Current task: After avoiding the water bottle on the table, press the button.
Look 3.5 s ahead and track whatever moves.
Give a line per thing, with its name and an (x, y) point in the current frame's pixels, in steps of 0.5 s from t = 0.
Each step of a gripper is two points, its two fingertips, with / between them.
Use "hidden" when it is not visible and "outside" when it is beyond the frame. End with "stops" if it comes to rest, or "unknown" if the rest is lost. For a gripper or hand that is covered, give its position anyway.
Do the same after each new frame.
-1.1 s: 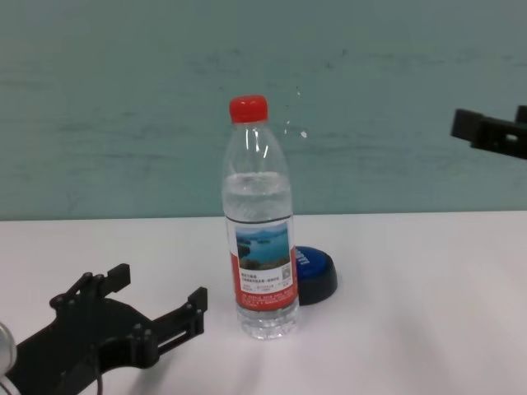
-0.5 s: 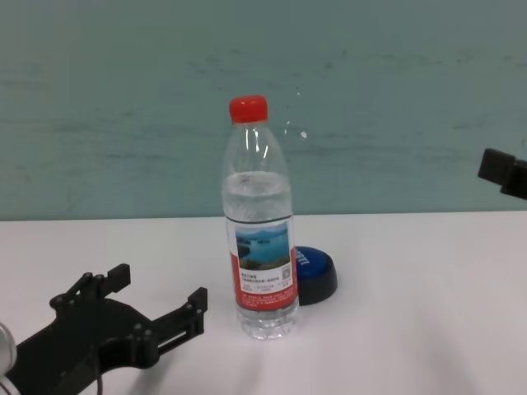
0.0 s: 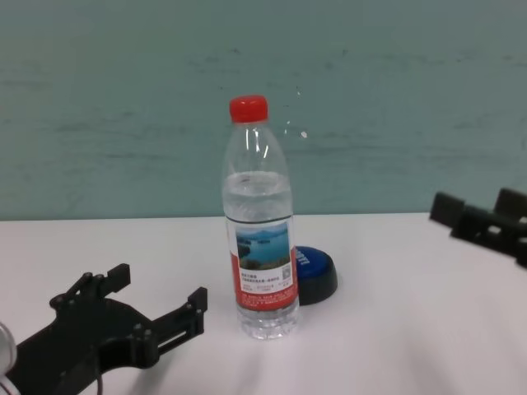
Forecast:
robot's right gripper: (416, 194)/(476, 193) (384, 227)/(443, 228) (373, 251)/(436, 250) (362, 258)/(426, 254) (361, 252)/(424, 245) (363, 251)/(428, 243) stops

